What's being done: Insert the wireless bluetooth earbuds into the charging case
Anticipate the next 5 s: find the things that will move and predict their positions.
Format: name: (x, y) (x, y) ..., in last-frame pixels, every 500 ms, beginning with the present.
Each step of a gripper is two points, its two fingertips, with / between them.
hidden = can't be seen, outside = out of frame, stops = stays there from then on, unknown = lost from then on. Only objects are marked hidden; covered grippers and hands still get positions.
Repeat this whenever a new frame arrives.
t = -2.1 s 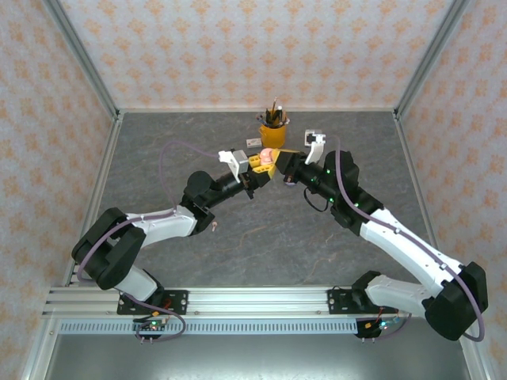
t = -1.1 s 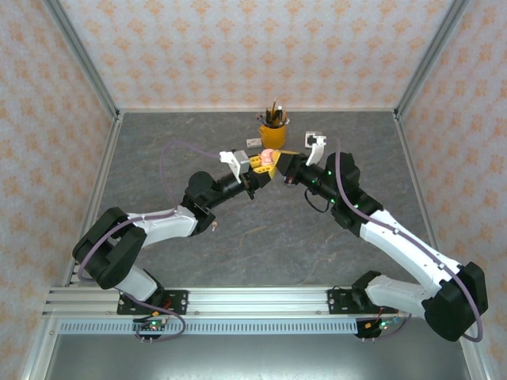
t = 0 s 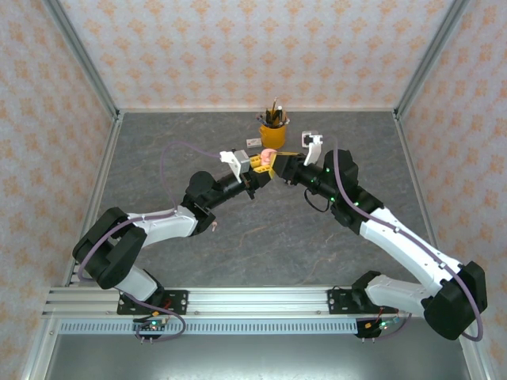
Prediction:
pink charging case: (268, 157) (258, 156) (248, 155) (240, 154) stops
pink earbud: (270, 158) hidden hidden hidden hidden hidden hidden (276, 199) (275, 211) (278, 223) (281, 224)
robot's left gripper: (271, 159)/(274, 163) (269, 158)/(273, 162) (256, 156)/(260, 159) (241, 157)/(246, 160) stops
robot's right gripper: (272, 156)/(277, 156) (273, 156)/(278, 156) (274, 174)/(289, 177) (272, 179)/(282, 183) (275, 179)/(285, 183) (275, 180)/(283, 184) (275, 183)/(282, 185) (277, 186)/(280, 187) (274, 206)/(276, 206) (276, 218)/(280, 217) (281, 218)/(289, 217)

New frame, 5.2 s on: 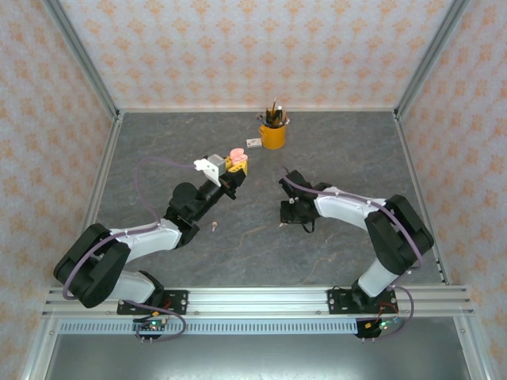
pink charging case: (238, 156) (238, 156) (219, 147) (183, 136) (167, 131) (164, 130) (163, 130) (167, 130) (185, 136) (212, 144) (244, 160)
robot's left gripper: (240, 159)/(245, 161) (240, 158)/(244, 161) (222, 149)/(227, 150) (183, 137)/(188, 136) (168, 131)/(173, 130) (166, 132)/(171, 131) (166, 132)/(171, 131) (168, 132)/(173, 131) (179, 132)/(184, 132) (213, 143)/(217, 146) (246, 162)/(250, 167)
robot's right gripper: (286, 217)/(294, 217) (278, 218)/(292, 221) (259, 212)/(272, 214) (224, 216)/(237, 217) (213, 221)/(224, 221) (211, 225)/(220, 225) (212, 224)/(219, 224) (216, 223)/(220, 223) (247, 232)/(250, 230) (256, 200)/(260, 199) (281, 158)/(286, 156)

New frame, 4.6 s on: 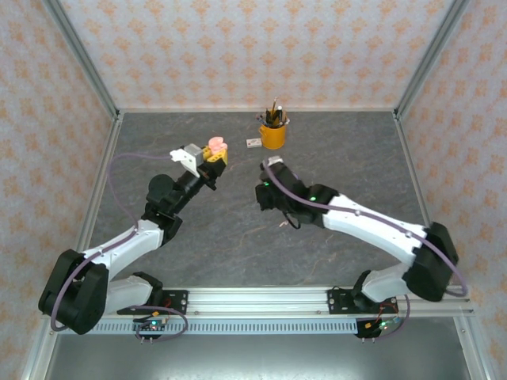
pink charging case: (217, 146) (250, 163) (260, 162) (261, 161) (261, 161) (261, 161) (261, 161) (260, 160) (258, 159) (254, 159) (251, 158)
robot's left gripper: (219, 147)/(224, 150) (252, 165)/(256, 169) (264, 165)/(267, 170) (264, 163)/(267, 168) (264, 163)/(267, 168) (264, 163)/(267, 168) (263, 162)/(267, 167) (262, 161)/(266, 167) (262, 161)/(265, 166) (258, 161)/(261, 166) (248, 156)/(252, 161)
robot's right gripper: (260, 190)/(264, 189) (279, 154)/(283, 153) (268, 150)/(272, 148) (264, 157)/(267, 155) (265, 152)/(268, 151) (263, 154)/(266, 152) (263, 159)/(265, 158) (258, 160)/(261, 158) (255, 161)/(268, 155) (280, 149)/(296, 149) (292, 194)/(305, 201)

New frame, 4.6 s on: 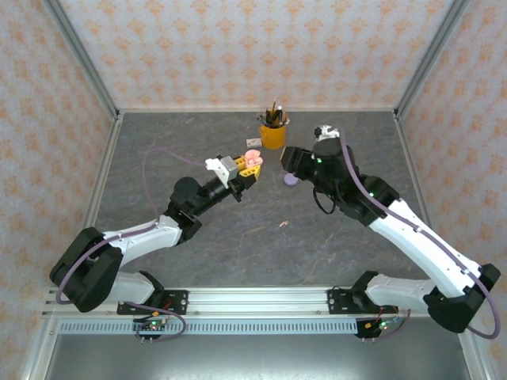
pink charging case: (253, 159) (250, 158) (247, 156) (245, 154) stops
pink earbud: (251, 162) (248, 161) (246, 160) (243, 158) stops
robot's left gripper: (255, 160)/(259, 165) (247, 157)/(251, 161) stops
robot's right gripper: (287, 151)/(304, 155) (292, 202)/(304, 209) (287, 213)/(294, 218) (285, 219)/(291, 223) (277, 219)/(282, 220) (272, 212)/(283, 213) (272, 220)/(282, 220) (275, 223)/(283, 223) (276, 223)/(283, 223) (278, 222)/(281, 222) (278, 210)/(280, 211)

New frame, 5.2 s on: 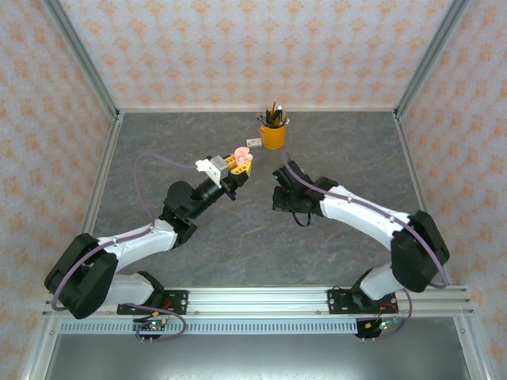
pink charging case: (243, 156) (246, 156) (249, 156) (250, 153) (250, 152) (250, 152) (250, 152) (251, 152) (252, 152) (259, 158) (267, 165)
pink earbud: hidden hidden hidden (262, 150) (255, 151) (254, 152) (254, 152) (254, 154) (256, 154) (263, 161) (272, 168)
pink earbud: (242, 159) (244, 159) (247, 160) (247, 157) (248, 156) (248, 156) (248, 156) (249, 156) (249, 156) (256, 162) (265, 168)
robot's left gripper: (245, 158)/(249, 162) (248, 161)/(252, 165) (251, 160)/(255, 164) (252, 154)/(256, 159) (254, 154)/(257, 159) (254, 154)/(258, 159) (254, 154)/(258, 159) (254, 154)/(258, 159) (255, 154)/(258, 160) (261, 161)/(265, 166) (268, 167)/(271, 172)
robot's right gripper: (279, 201)/(282, 202) (288, 167)/(290, 168) (284, 136)/(286, 136) (268, 143)/(270, 143) (258, 145)/(259, 144) (256, 147)/(258, 146) (259, 147)/(260, 146) (259, 152)/(260, 151) (260, 158)/(270, 154) (269, 129)/(282, 128) (267, 134)/(276, 136)

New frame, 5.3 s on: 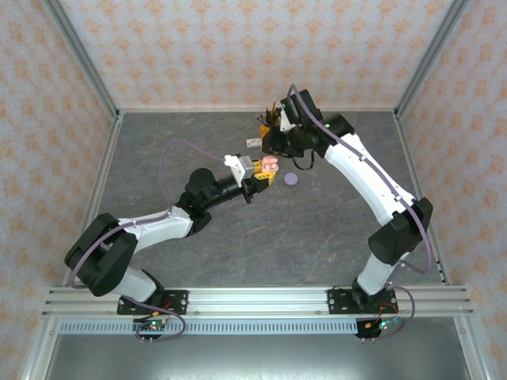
pink charging case: (269, 164) (269, 171) (269, 179) (268, 185) (265, 189) (262, 192) stops
robot's left gripper: (271, 167)/(274, 172) (276, 165)/(279, 169) (272, 172)/(276, 175) (266, 192)/(270, 193) (262, 195)/(266, 195) (233, 191)/(256, 189) (198, 168)/(226, 166) (158, 177)/(189, 174) (143, 181)/(172, 175) (153, 181)/(181, 179) (155, 179)/(182, 177)
robot's right gripper: (265, 148)/(271, 149) (286, 161)/(293, 162) (307, 175)/(315, 178) (310, 178)/(317, 180) (313, 177)/(321, 180) (314, 174)/(326, 179) (327, 165)/(358, 176) (368, 172)/(394, 188) (354, 175)/(381, 186) (351, 173)/(377, 182) (350, 173)/(376, 182)

